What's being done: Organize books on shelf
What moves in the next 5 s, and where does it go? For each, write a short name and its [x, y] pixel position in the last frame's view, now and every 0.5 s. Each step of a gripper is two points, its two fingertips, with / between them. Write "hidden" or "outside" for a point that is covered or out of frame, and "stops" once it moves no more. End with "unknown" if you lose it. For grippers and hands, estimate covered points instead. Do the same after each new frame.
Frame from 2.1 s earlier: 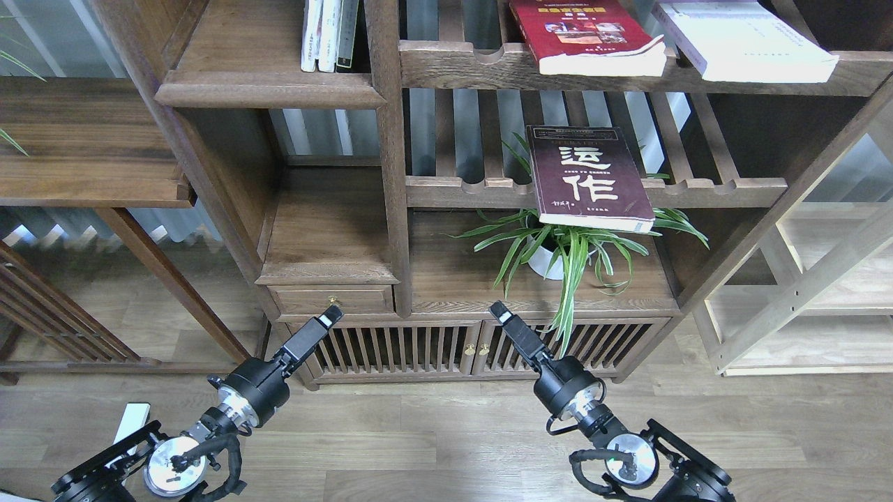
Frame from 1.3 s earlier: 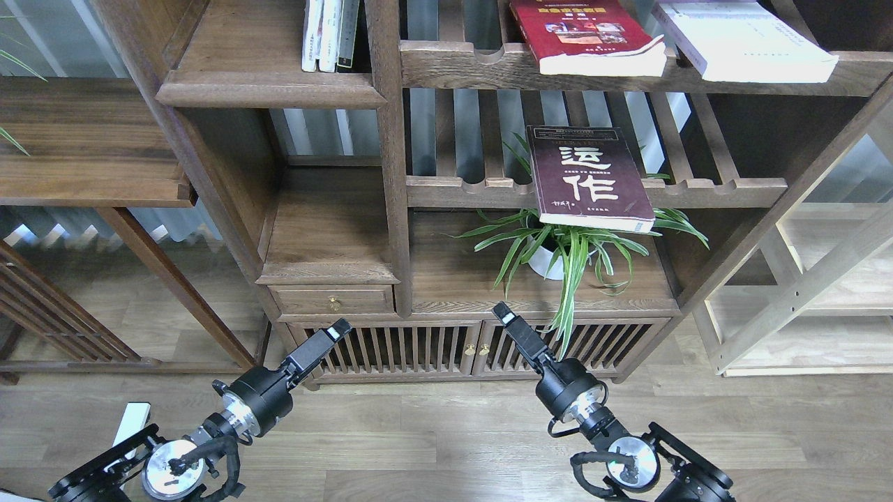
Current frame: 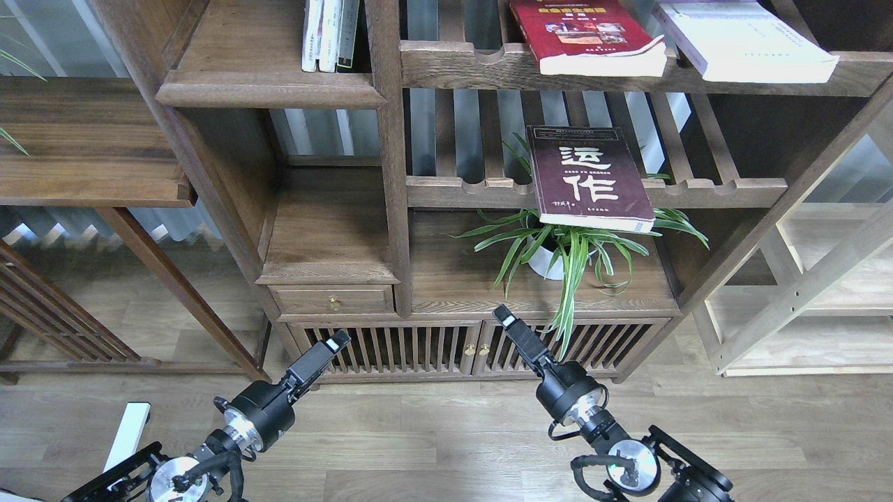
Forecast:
robot's left gripper: [323, 330]/[362, 373] [319, 335]/[358, 377] [306, 336]/[344, 379] [293, 333]/[334, 373] [273, 330]/[318, 364] [266, 334]/[312, 367] [245, 342]/[293, 372] [243, 345]/[291, 375] [226, 349]/[275, 378] [204, 354]/[256, 380] [193, 371]/[245, 396]
robot's right gripper: [533, 305]/[490, 339] [537, 313]/[494, 347] [537, 308]/[494, 342] [557, 262]/[512, 292] [596, 223]/[543, 243] [602, 223]/[548, 239] [604, 220]/[550, 237] [616, 218]/[561, 230] [611, 203]/[556, 217] [613, 207]/[560, 223] [605, 195]/[576, 203]

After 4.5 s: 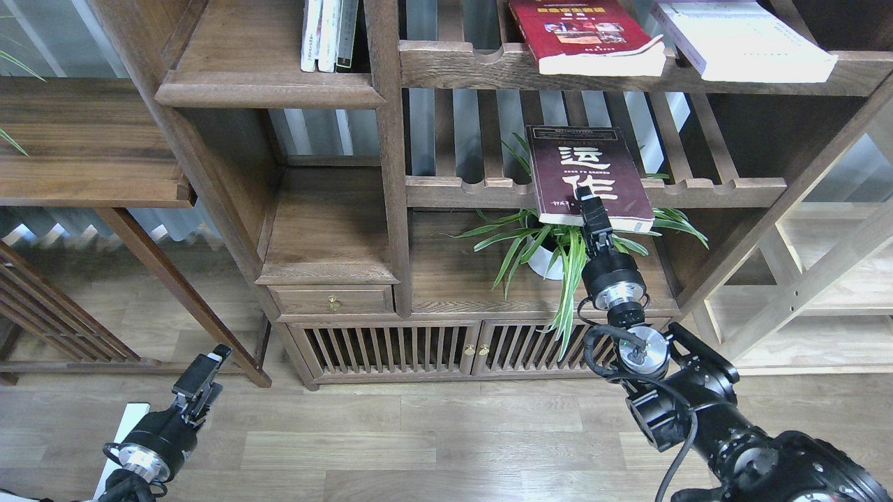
maroon book with white Chinese characters: [590, 177] [589, 176] [587, 175] [571, 189] [563, 217] [554, 281] [508, 323] [450, 340] [437, 318] [456, 283] [464, 280]
robot's left gripper: [204, 355]/[256, 381] [192, 371]/[244, 396] [190, 372]/[242, 396] [189, 372]/[242, 397] [198, 393]/[249, 418] [223, 425]/[271, 454] [231, 407]/[280, 434] [269, 365]/[317, 395] [292, 353]/[339, 383] [328, 283]/[376, 313] [349, 303]/[394, 338]
robot's right gripper: [614, 206]/[561, 221] [604, 195]/[577, 202] [590, 197]/[584, 198] [575, 224]/[572, 224] [556, 260]/[554, 261] [551, 331]/[548, 332] [509, 349]/[507, 351] [456, 363]/[455, 365] [441, 352]/[439, 355] [472, 285]/[468, 288] [472, 300]/[471, 301]

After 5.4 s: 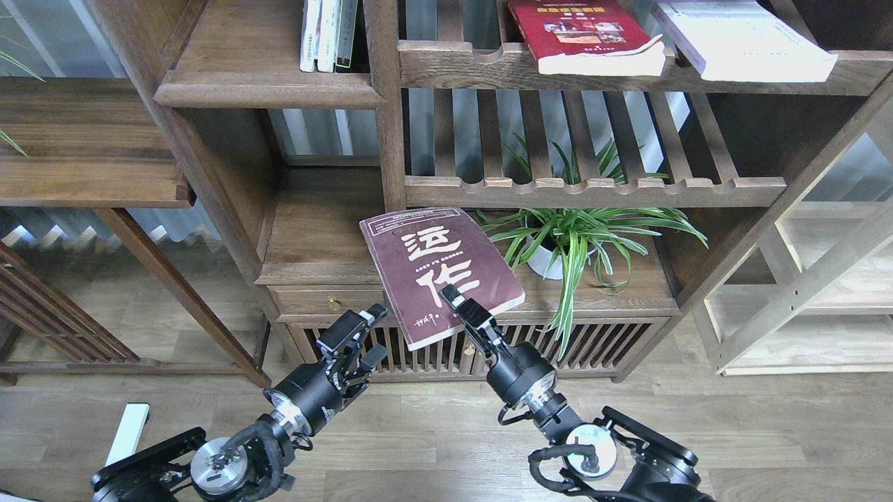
maroon book with white Chinese characters: [441, 275] [442, 286] [454, 297] [456, 295] [455, 295] [453, 297] [451, 300] [448, 302] [440, 308] [415, 312] [387, 313]
robot's left gripper: [371, 314]/[416, 347] [400, 290]/[445, 323] [423, 298]/[460, 332] [414, 283]/[443, 308] [424, 282]/[445, 301] [430, 299]/[440, 309] [429, 312]/[432, 316] [428, 319]/[430, 322] [427, 318]/[429, 320] [421, 317]/[423, 318] [370, 329]/[372, 330]
robot's right gripper: [449, 293]/[448, 294] [449, 312]/[448, 313] [466, 325]/[465, 326] [473, 330]/[472, 331] [471, 335]/[470, 336] [472, 334]/[471, 335] [478, 332]/[477, 333] [482, 331]/[480, 333] [508, 323]/[476, 351] [571, 326]/[528, 362] [649, 376]/[609, 407]

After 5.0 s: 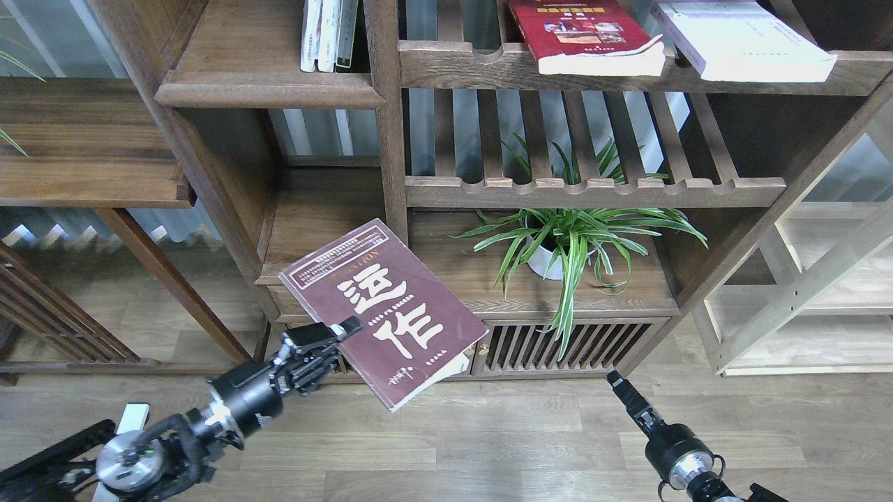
maroon book with white Chinese characters: [384, 312] [304, 277] [211, 183] [144, 99] [123, 57] [131, 31] [148, 14] [205, 8] [238, 7] [253, 10] [274, 16]
robot's left gripper: [365, 327]/[366, 329] [282, 304]/[284, 306] [198, 204]/[199, 206] [119, 115]/[121, 117] [91, 62]/[93, 65] [95, 16]/[96, 19] outside outside outside outside outside
robot's right gripper: [652, 378]/[612, 409] [641, 359]/[601, 389] [638, 356]/[597, 386] [638, 354]/[596, 383] [638, 355]/[597, 383] [638, 358]/[596, 386] [634, 357]/[592, 385] [628, 356]/[586, 384] [625, 361]/[582, 388] stops

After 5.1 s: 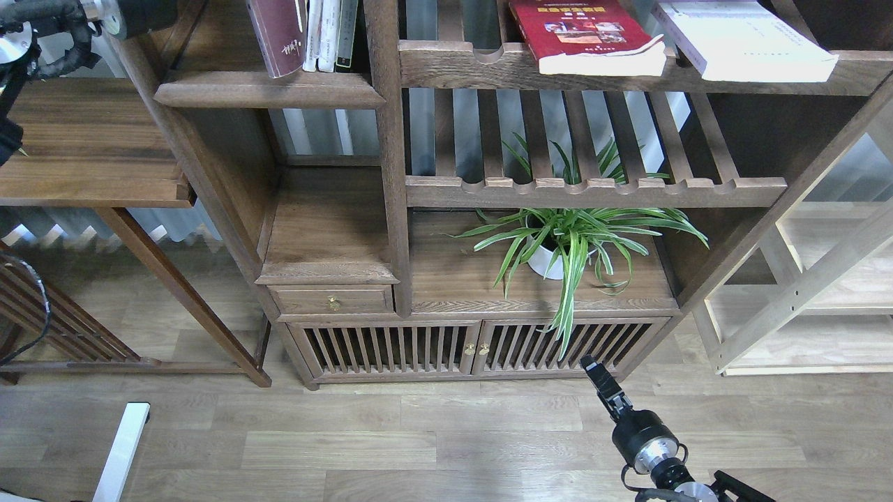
maroon book with white Chinese characters: [278, 17] [284, 20] [292, 24] [275, 23] [264, 24] [267, 26] [273, 33] stops
robot's left gripper: outside outside outside/[308, 5] outside/[283, 1] outside/[271, 1] outside outside outside outside/[271, 29] outside/[295, 61] [292, 58]/[332, 129]
robot's right gripper: [622, 366]/[579, 393] [620, 367]/[577, 394] [620, 368]/[577, 395] [621, 372]/[578, 398] [622, 372]/[578, 399] [622, 373]/[578, 399] [622, 374]/[578, 401] [618, 371]/[574, 397] [613, 351]/[569, 377] [635, 310]/[587, 336] [663, 247]/[609, 276]

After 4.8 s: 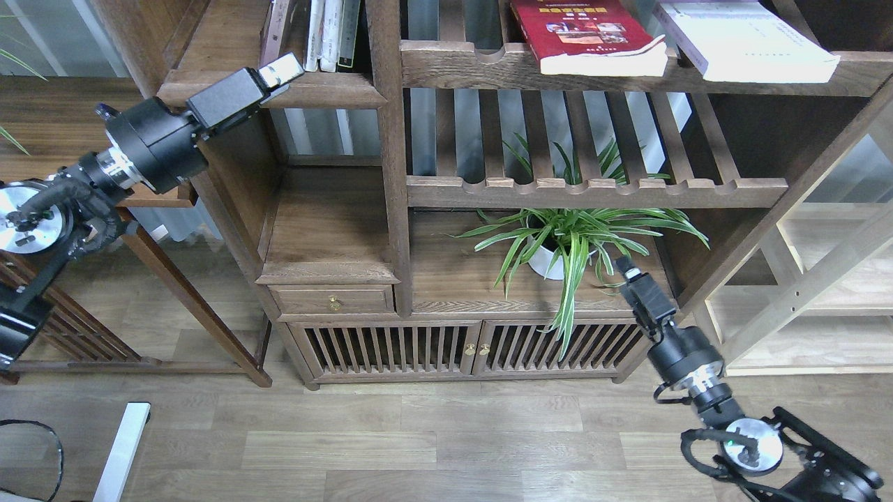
white book: [745, 36] [745, 36] [743, 36] [742, 36] [742, 36] [742, 36] [742, 36] [740, 21] [739, 10] [749, 40] [700, 17]
robot's left gripper: [282, 40]/[324, 114] [341, 139]/[373, 204] [360, 197]/[391, 256] [355, 199]/[387, 259] [347, 200]/[380, 261] [344, 209]/[377, 269] [342, 219]/[375, 278] [344, 226]/[377, 285] [340, 230]/[373, 289] [349, 233]/[380, 293] [349, 241]/[380, 301]
robot's right gripper: [652, 259]/[600, 287] [687, 191]/[627, 218] [725, 137]/[655, 160] [774, 98]/[696, 117] [788, 60]/[707, 80] [784, 64]/[704, 84] [793, 47]/[712, 67] [749, 28]/[730, 33] [760, 44]/[756, 45] [793, 105]/[747, 116] [791, 59]/[722, 76]

